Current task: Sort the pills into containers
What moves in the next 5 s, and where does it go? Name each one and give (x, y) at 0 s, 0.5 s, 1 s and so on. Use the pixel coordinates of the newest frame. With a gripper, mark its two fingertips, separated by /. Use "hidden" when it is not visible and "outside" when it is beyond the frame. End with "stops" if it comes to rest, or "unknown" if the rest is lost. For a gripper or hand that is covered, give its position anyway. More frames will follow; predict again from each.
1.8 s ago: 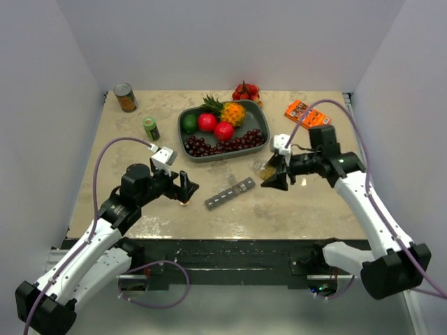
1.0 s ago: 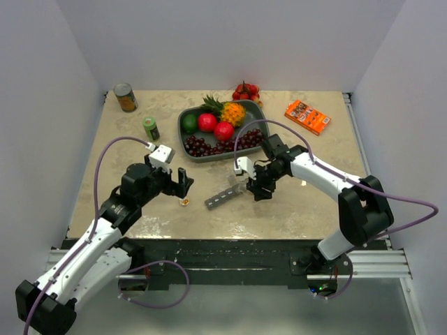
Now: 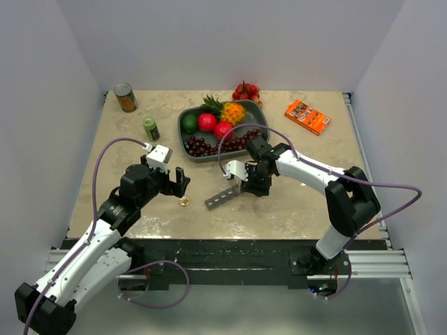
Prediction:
clear pill bottle: (246, 186) (245, 186) hidden hidden hidden hidden hidden hidden hidden (248, 179) (257, 175)
robot's left gripper: (167, 170)/(189, 178) (166, 169)/(188, 178) (166, 169)/(188, 178) (166, 169)/(188, 178) (163, 170)/(186, 177) (162, 169)/(186, 177) (162, 169)/(185, 177) (162, 169)/(185, 177) (162, 169)/(185, 177) (164, 170)/(187, 177) (172, 187)/(192, 188)
robot's right gripper: (259, 194)/(259, 182) (261, 195)/(261, 183) (260, 194)/(260, 182) (260, 195)/(260, 182) (261, 196)/(260, 184) (260, 195)/(260, 183) (260, 194)/(260, 182) (260, 195)/(260, 183) (258, 196)/(258, 183) (255, 194)/(256, 181) (256, 182)/(256, 167)

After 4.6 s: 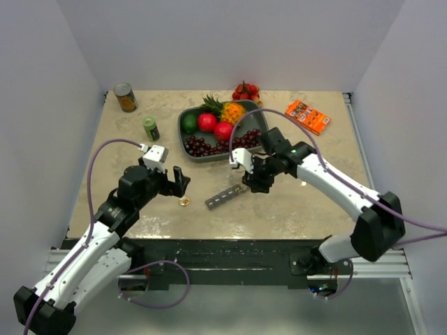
clear pill bottle: (248, 179) (260, 173) (262, 176) (262, 177) (262, 175) (262, 177) (261, 180) stops
robot's left gripper: (167, 171)/(189, 178) (172, 194)/(192, 193) (173, 200)/(193, 199) (176, 200)/(191, 200) (181, 199)/(191, 199) (192, 183)/(202, 183) (214, 177)/(220, 178) (221, 174)/(227, 176) (227, 168)/(232, 170) (235, 166)/(241, 167) (243, 171)/(248, 173)

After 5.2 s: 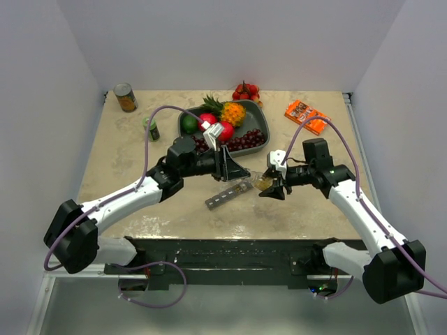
clear pill bottle: (260, 181) (259, 181) (258, 181) (258, 183) stops
robot's left gripper: (245, 172)/(250, 174) (248, 173)/(253, 174) (247, 172)/(253, 175) (249, 175)/(256, 177) (251, 180)/(255, 186) (251, 178)/(255, 187) (246, 172)/(256, 188) (238, 164)/(249, 184) (235, 171)/(250, 178) (245, 176)/(253, 179) (251, 177)/(254, 187)
robot's right gripper: (259, 193)/(260, 179) (259, 193)/(259, 179) (258, 192)/(259, 179) (260, 194)/(261, 181) (260, 202)/(260, 190) (259, 200)/(258, 187) (256, 197)/(255, 184) (256, 197)/(255, 184) (256, 197)/(255, 184) (256, 197)/(255, 183) (258, 200)/(258, 186)

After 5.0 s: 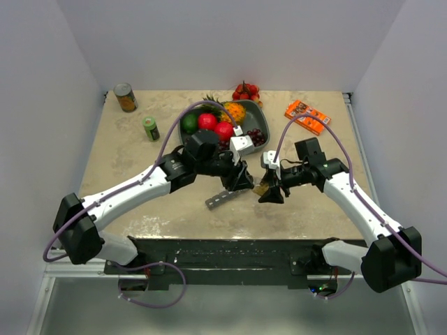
robot's left gripper: (251, 178)/(254, 186) (250, 167)/(255, 191) (228, 158)/(242, 172) (241, 174)/(256, 175) (246, 178)/(256, 178) (251, 179)/(256, 186) (251, 165)/(259, 188) (232, 155)/(246, 167) (242, 174)/(257, 179) (250, 178)/(255, 185) (253, 167)/(258, 195)

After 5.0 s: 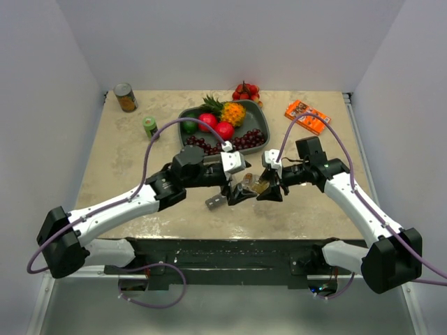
clear pill bottle: (257, 184) (257, 184) (258, 184) (260, 185) (260, 185) (260, 183) (261, 182) (261, 182) (260, 182) (248, 190) (183, 171)
robot's left gripper: (251, 166)/(257, 193) (241, 172)/(257, 179) (242, 178)/(258, 180) (250, 180)/(257, 185) (256, 176)/(258, 191) (238, 170)/(248, 194) (250, 169)/(263, 183) (255, 173)/(262, 180) (255, 173)/(261, 182) (243, 178)/(249, 187) (175, 162)/(185, 164)
robot's right gripper: (257, 197)/(256, 183) (257, 197)/(256, 183) (257, 196)/(256, 182) (258, 197)/(257, 184) (258, 199)/(257, 185) (257, 197)/(256, 183) (257, 196)/(256, 183) (258, 196)/(257, 183) (257, 195)/(256, 181) (257, 201)/(256, 176) (260, 198)/(260, 172)

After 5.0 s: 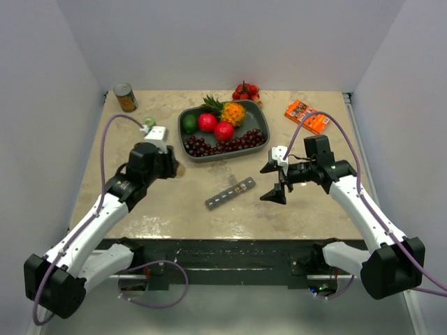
clear pill bottle: (177, 169) (144, 172) (142, 165) hidden (142, 165) stops
robot's left gripper: (166, 162)/(177, 163) (133, 165)/(143, 162) (129, 157)/(151, 152) (193, 168)/(202, 171) (205, 185)/(213, 203) (213, 196)/(216, 216) (214, 196)/(216, 209) (216, 196)/(218, 206) stops
robot's right gripper: (260, 198)/(260, 172) (260, 196)/(261, 171) (260, 195)/(261, 170) (257, 183)/(260, 171) (253, 187)/(250, 167) (242, 167)/(243, 163) (238, 169)/(239, 167) (237, 175)/(238, 173) (240, 183)/(241, 182) stops

